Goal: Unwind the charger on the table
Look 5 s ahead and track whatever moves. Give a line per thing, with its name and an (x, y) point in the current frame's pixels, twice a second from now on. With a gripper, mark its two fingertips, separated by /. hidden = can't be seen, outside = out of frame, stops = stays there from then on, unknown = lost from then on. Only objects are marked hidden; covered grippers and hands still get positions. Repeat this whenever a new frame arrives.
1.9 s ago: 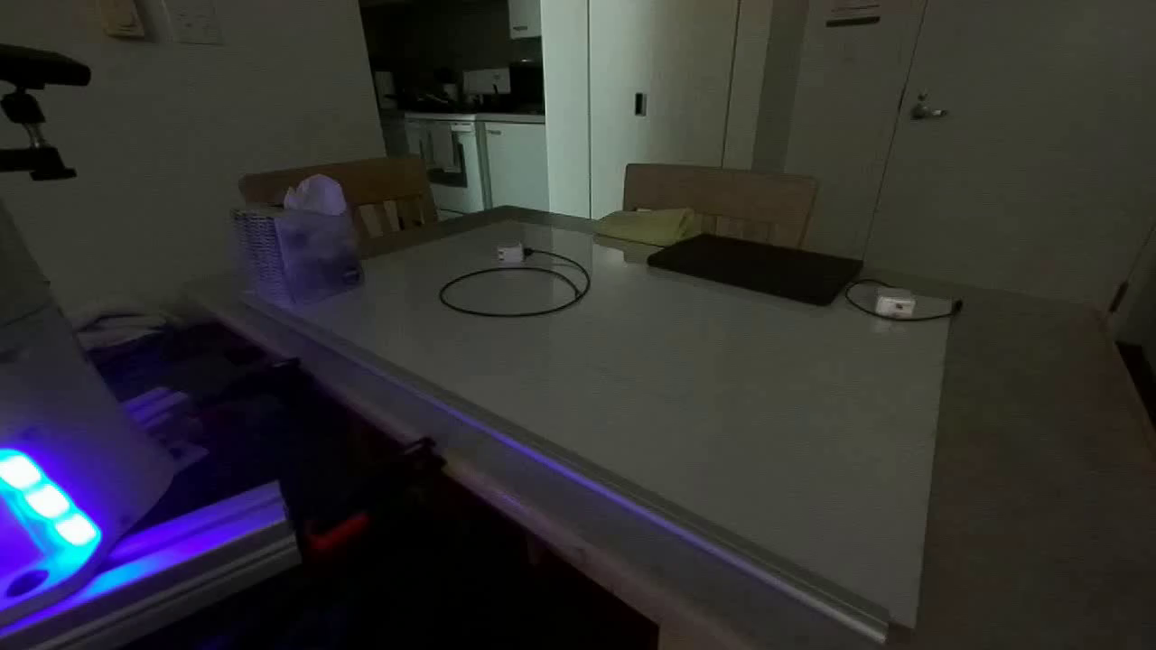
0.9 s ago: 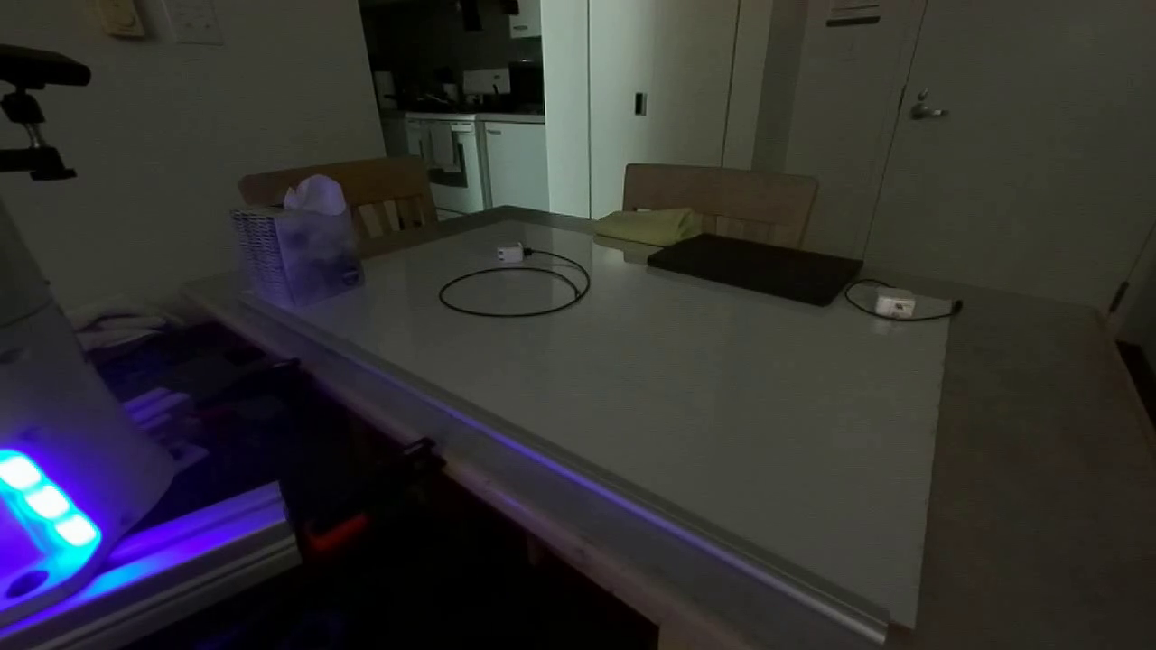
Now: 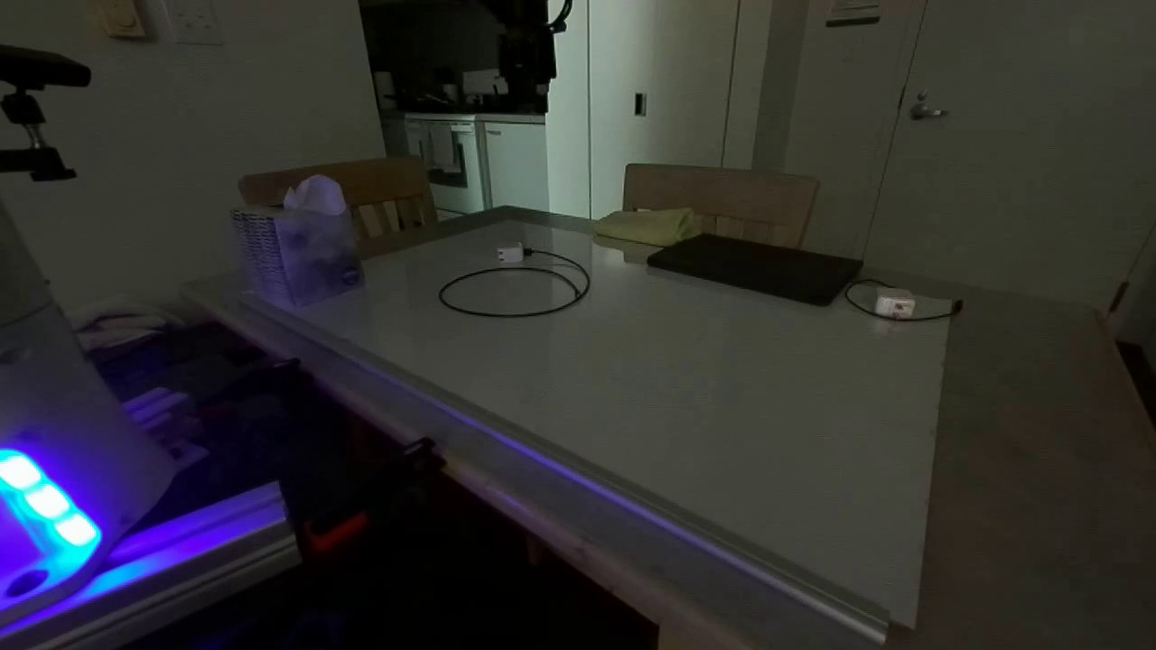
gripper: (543, 113)/(519, 109) (558, 134)/(532, 130) (543, 147)/(517, 143) (527, 178)/(500, 173) (526, 197)/(500, 190) (528, 217)/(504, 202) (515, 236)/(492, 216) (514, 241)/(493, 220) (516, 241)/(494, 221) (520, 250)/(499, 230) (515, 251)/(496, 231)

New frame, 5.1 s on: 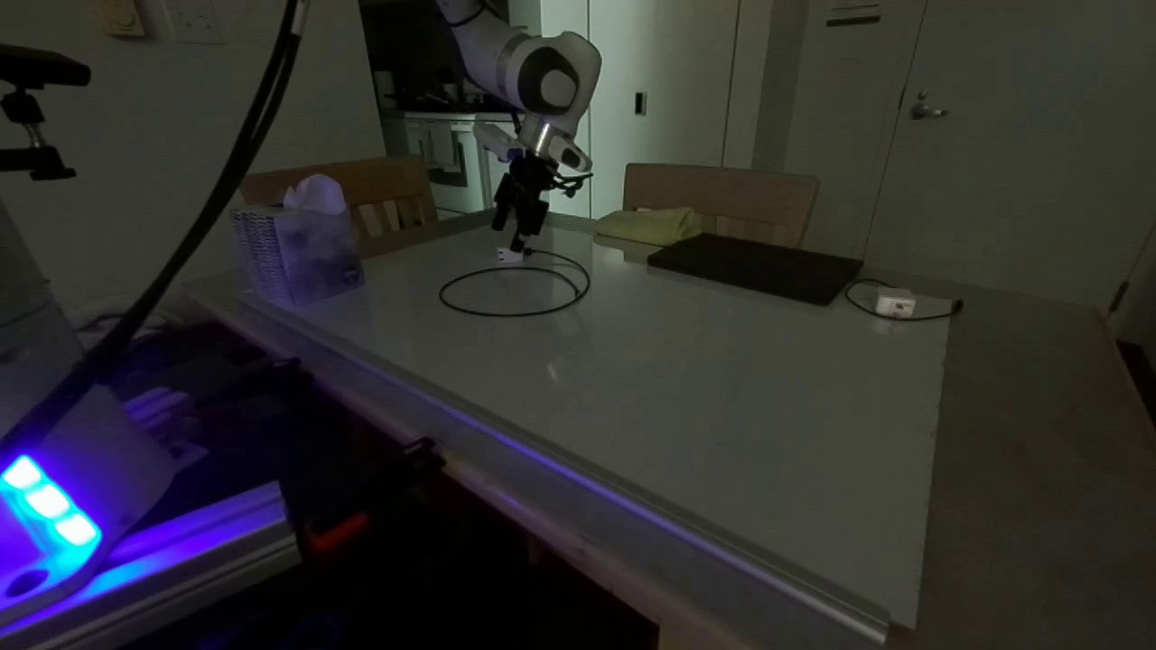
white charger with black cable: (517, 278) (517, 278) (517, 278) (517, 278) (517, 277) (523, 272) (531, 269) (537, 272) (551, 281) (560, 293) (565, 295)
gripper: (516, 252)/(498, 232) (526, 254)/(508, 234) (513, 262)/(498, 240) (508, 263)/(500, 246) (503, 261)/(498, 248) (523, 245)/(520, 237) (538, 234)/(539, 228) (547, 237)/(552, 231) (596, 255)/(610, 247) (623, 274)/(646, 265) (622, 273)/(646, 264)

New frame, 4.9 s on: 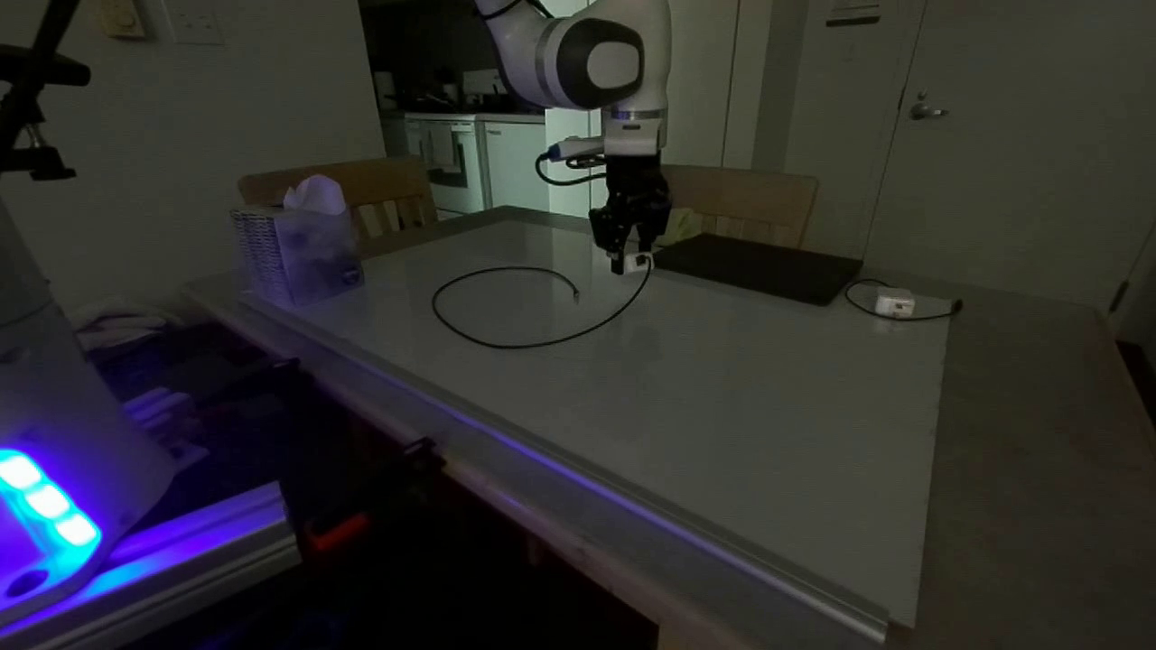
white charger with black cable: (560, 294) (579, 298) (607, 310) (618, 318) (618, 323) (619, 331) (617, 336) stops
gripper: (620, 272)/(643, 263) (656, 277)/(685, 268) (716, 306)/(755, 300) (729, 324)/(771, 320) (725, 334)/(768, 335) (743, 347)/(781, 361) (755, 349)/(785, 370) (752, 350)/(782, 371) (737, 340)/(792, 372) (708, 303)/(776, 319) (677, 273)/(748, 282)

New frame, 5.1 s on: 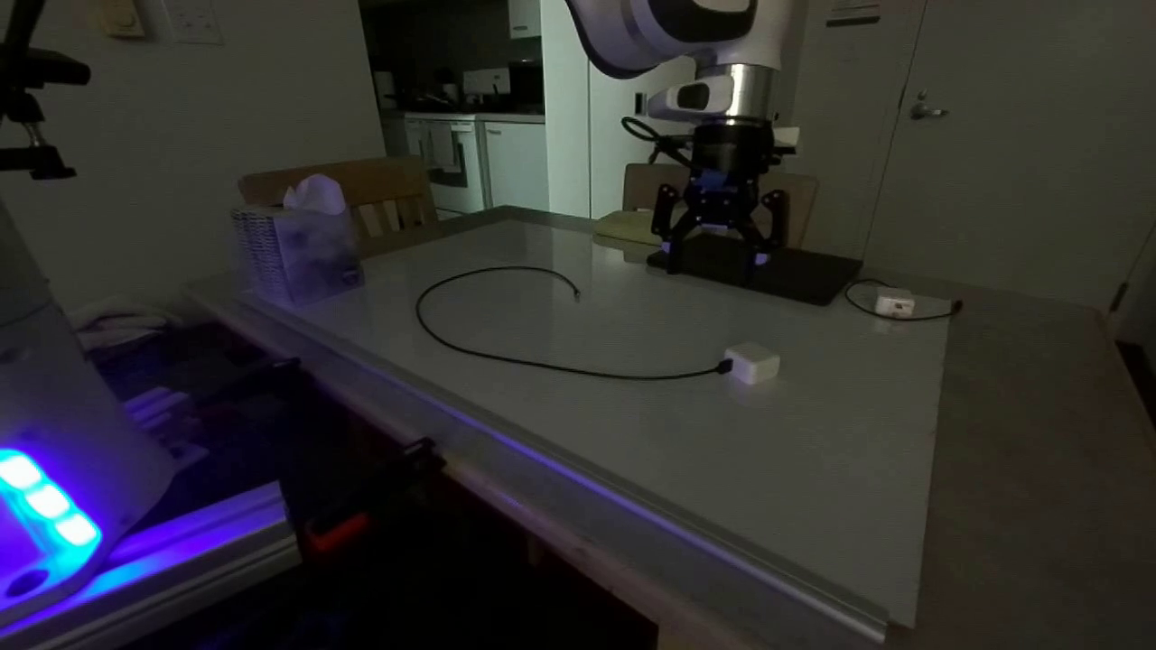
gripper: (678, 275)/(749, 284) (659, 283)/(729, 291) (613, 289)/(677, 297) (572, 294)/(634, 300) (562, 304)/(625, 310) (557, 308)/(616, 303) (554, 292)/(606, 280) (560, 285)/(606, 273) (566, 292)/(614, 282) (575, 290)/(610, 283) (588, 286)/(595, 285)

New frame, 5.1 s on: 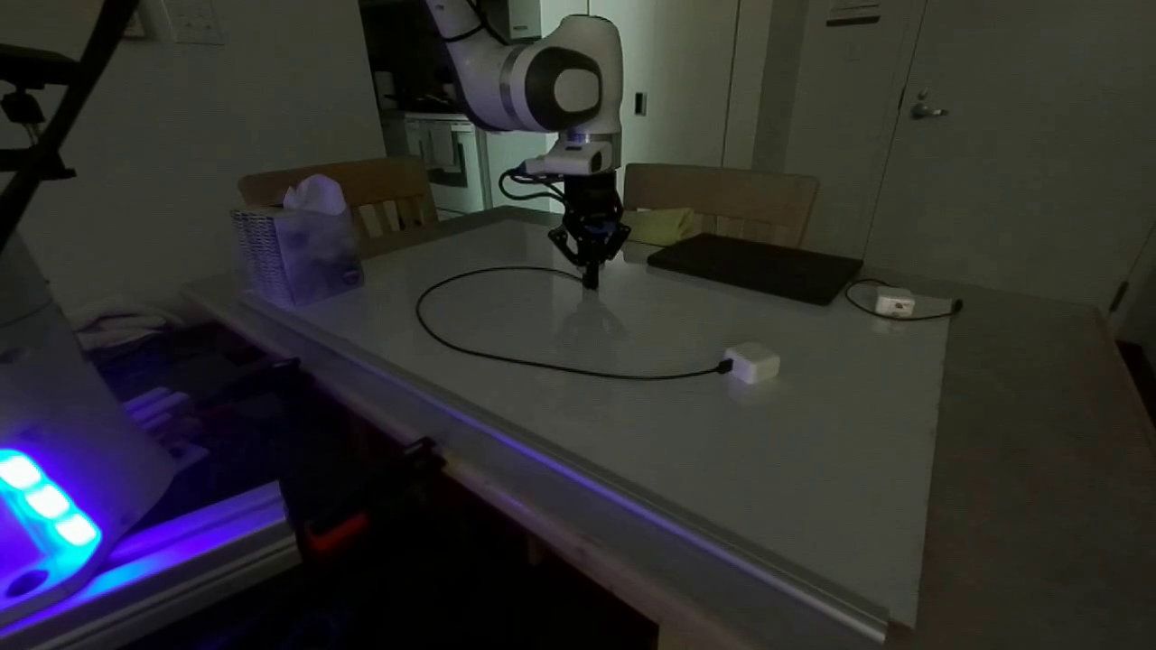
gripper: (589, 286)/(593, 285) (580, 283)/(582, 282) (561, 278)/(563, 277) (559, 257)/(561, 256) (534, 235)/(535, 234) (531, 228)/(531, 227) (511, 213)/(510, 212) (496, 214)/(494, 214) (489, 214)/(488, 213) (452, 218)/(449, 218) (453, 222)/(448, 221)

